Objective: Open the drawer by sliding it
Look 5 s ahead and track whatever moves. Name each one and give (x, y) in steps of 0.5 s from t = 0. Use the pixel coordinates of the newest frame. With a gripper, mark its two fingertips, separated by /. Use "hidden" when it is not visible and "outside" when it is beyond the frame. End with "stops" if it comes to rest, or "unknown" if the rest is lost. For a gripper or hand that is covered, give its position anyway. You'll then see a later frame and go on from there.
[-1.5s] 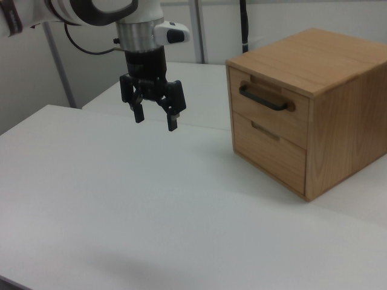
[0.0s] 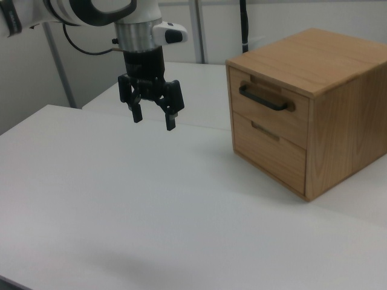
gripper: (171, 129)/(141, 122) (173, 123)/(152, 113) (183, 118)/(181, 99) (212, 119)/(223, 93) (238, 123)/(251, 96) (242, 117)/(255, 91) (247, 116)/(260, 91) (250, 113)/(258, 96) (254, 105)/(258, 97) (255, 98)/(256, 97) (250, 107)/(258, 90)

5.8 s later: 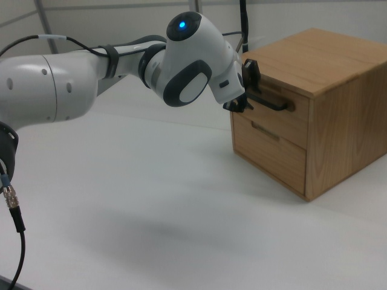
wooden drawer with black handle: (270, 107) (270, 107) (270, 107) (270, 107) (268, 109) (265, 110) (259, 114) (254, 116) (248, 119) (243, 122) (238, 123)
gripper: (251, 107)/(258, 93) (252, 108)/(258, 95) (253, 105)/(257, 97) (255, 103)/(257, 98) (254, 103)/(256, 98) (247, 107)/(249, 102) (239, 111)/(241, 106) (220, 121)/(222, 116) (212, 126)/(214, 121) (203, 130)/(205, 126) (197, 134)/(199, 129)

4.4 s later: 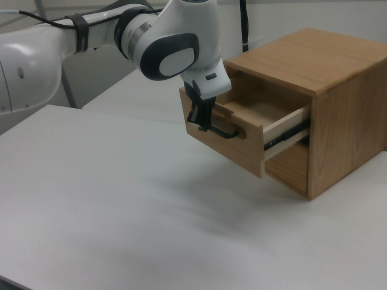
wooden drawer with black handle: (244, 121) (239, 123) (234, 124) (231, 124) (228, 125) (228, 125) stops
wooden cabinet: (313, 105) (311, 104) (308, 103) (304, 102) (300, 101) stops
gripper: (205, 129)/(207, 125) (199, 133)/(201, 128) (192, 136)/(194, 132) (187, 139)/(188, 134) (186, 139)/(187, 134) (172, 143)/(173, 122) (174, 137)/(170, 113) (170, 129)/(158, 110) (159, 123)/(139, 113) (153, 121)/(130, 113) (159, 122)/(134, 114)

